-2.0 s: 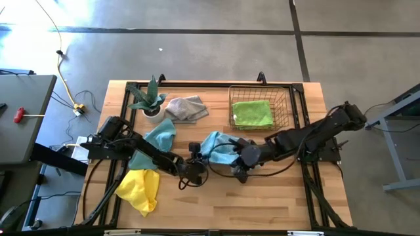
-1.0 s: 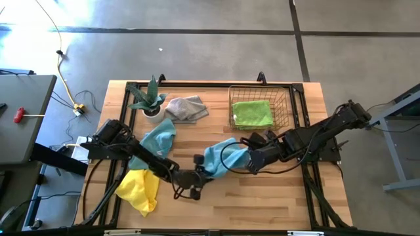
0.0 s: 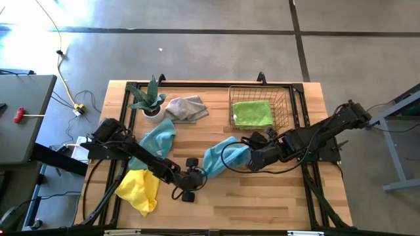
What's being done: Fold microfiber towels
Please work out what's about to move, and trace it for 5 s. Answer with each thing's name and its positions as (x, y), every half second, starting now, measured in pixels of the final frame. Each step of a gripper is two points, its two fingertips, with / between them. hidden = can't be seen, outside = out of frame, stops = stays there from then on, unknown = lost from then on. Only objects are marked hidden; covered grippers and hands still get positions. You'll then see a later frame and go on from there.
light blue microfiber towel: (224, 155) (224, 155) (219, 153) (208, 151) (209, 155) (208, 150) (211, 156) (212, 162) (212, 167) (213, 171) (210, 171)
robot's left gripper: (202, 181)/(202, 185) (207, 172)/(207, 173) (196, 149)/(196, 149) (188, 141)/(188, 141) (185, 151)/(185, 151) (183, 123)/(183, 123) (183, 150)/(183, 150) (182, 190)/(182, 190) (180, 202)/(180, 202) (187, 168)/(187, 168) (188, 160)/(188, 160)
robot's right gripper: (248, 148)/(248, 148) (245, 153)/(245, 153) (240, 147)/(240, 147) (238, 140)/(238, 140) (240, 151)/(240, 151) (240, 129)/(240, 129) (243, 157)/(243, 157) (248, 196)/(248, 196) (249, 206)/(249, 206) (249, 179)/(249, 179) (247, 167)/(247, 167)

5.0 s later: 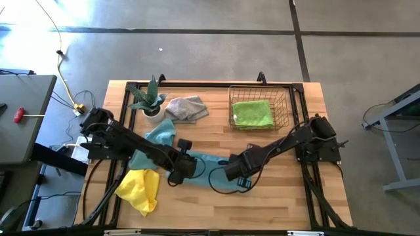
light blue microfiber towel: (210, 171) (210, 171) (210, 170) (211, 170) (213, 170) (216, 172) (217, 172) (217, 172) (217, 172) (218, 172) (223, 171)
robot's left gripper: (188, 160)/(188, 160) (191, 157)/(191, 157) (190, 148)/(188, 154) (177, 159)/(175, 164) (177, 161)/(176, 166) (186, 180)/(186, 184) (184, 171)/(183, 176) (182, 171)/(182, 176) (182, 171)/(181, 176) (183, 170)/(182, 175) (187, 172)/(186, 177)
robot's right gripper: (247, 167)/(247, 167) (251, 167)/(251, 166) (254, 167)/(257, 161) (252, 177)/(255, 171) (247, 184)/(251, 181) (256, 169)/(260, 165) (256, 166)/(262, 162) (251, 163)/(259, 158) (248, 165)/(256, 161) (243, 168)/(246, 167) (257, 164)/(257, 164)

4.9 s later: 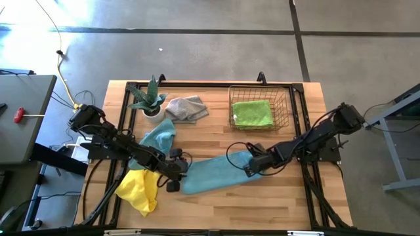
light blue microfiber towel: (220, 172) (233, 168) (229, 171) (224, 172) (221, 172) (219, 174) (217, 174) (219, 173) (220, 172) (217, 170) (217, 170)
robot's left gripper: (187, 172)/(186, 177) (187, 171)/(187, 176) (191, 167)/(192, 172) (192, 166)/(192, 171) (193, 163)/(193, 168) (193, 163)/(193, 168) (195, 163)/(195, 168) (206, 167)/(206, 173) (216, 172)/(215, 177) (202, 167)/(201, 172) (203, 167)/(202, 172)
robot's right gripper: (252, 166)/(252, 166) (267, 157)/(267, 157) (239, 168)/(239, 168) (221, 168)/(221, 168) (215, 170)/(215, 170) (209, 180)/(212, 178) (214, 187)/(217, 183) (231, 178)/(233, 173) (230, 175)/(232, 171) stops

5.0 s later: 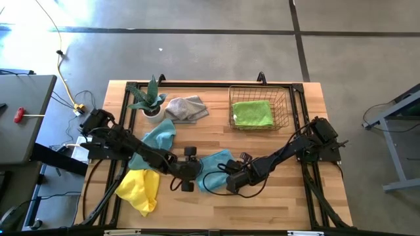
light blue microfiber towel: (217, 170) (216, 170) (217, 170) (218, 171) (219, 173) (220, 178) (220, 178) (220, 178) (220, 179) (222, 177) (232, 157)
robot's left gripper: (203, 167)/(202, 172) (195, 163)/(195, 168) (196, 168)/(196, 173) (203, 170)/(202, 175) (204, 173)/(204, 178) (205, 180)/(204, 185) (206, 180)/(205, 185) (207, 180)/(206, 185) (207, 183)/(206, 188) (200, 184)/(198, 189) (190, 176)/(189, 182)
robot's right gripper: (230, 175)/(232, 170) (230, 175)/(232, 170) (231, 176)/(234, 172) (224, 187)/(224, 181) (218, 193)/(217, 185) (219, 201)/(216, 192) (219, 201)/(216, 192) (215, 196)/(213, 186) (215, 194)/(215, 192) (215, 193)/(215, 193) (222, 156)/(222, 156)

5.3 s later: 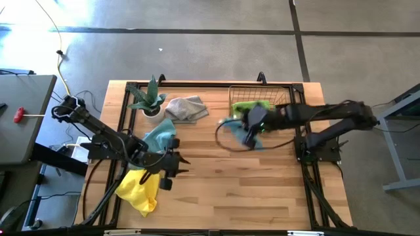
light blue microfiber towel: (243, 132) (264, 96) (258, 106) (256, 112) (255, 115) stops
robot's left gripper: (190, 165)/(189, 171) (193, 150)/(193, 156) (192, 148)/(192, 154) (192, 148)/(192, 154) (192, 148)/(192, 154) (192, 148)/(192, 154) (190, 148)/(190, 154) (189, 148)/(189, 154) (189, 148)/(189, 154) (189, 148)/(189, 154) (188, 144)/(188, 150)
robot's right gripper: (238, 126)/(238, 126) (262, 87)/(262, 87) (253, 109)/(253, 109) (248, 119)/(248, 119) (244, 116)/(244, 115) (246, 110)/(249, 103) (254, 123)/(257, 118) (257, 129)/(260, 125) (260, 129)/(260, 129) (265, 126)/(266, 125) (267, 125)/(270, 120)

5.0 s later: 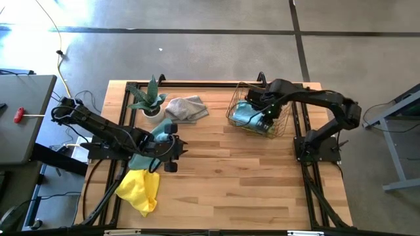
teal microfiber towel: (152, 146) (152, 146) (152, 146) (152, 146) (163, 150) (182, 163) stops
robot's left gripper: (188, 144)/(188, 150) (161, 142)/(163, 147) (164, 147)/(165, 152) (163, 149)/(164, 153) (177, 165)/(177, 165) (181, 167)/(181, 167) (183, 160)/(183, 160) (185, 160)/(185, 160) (184, 161)/(184, 161) (184, 164)/(184, 164) (177, 162)/(177, 162)
robot's right gripper: (267, 125)/(270, 120) (243, 133)/(244, 127) (241, 139)/(243, 132) (241, 139)/(243, 132) (234, 140)/(235, 133) (201, 160)/(201, 153) (187, 162)/(188, 155) (187, 156)/(189, 150) (198, 152)/(201, 147) (201, 147)/(204, 142) (207, 150)/(207, 150)

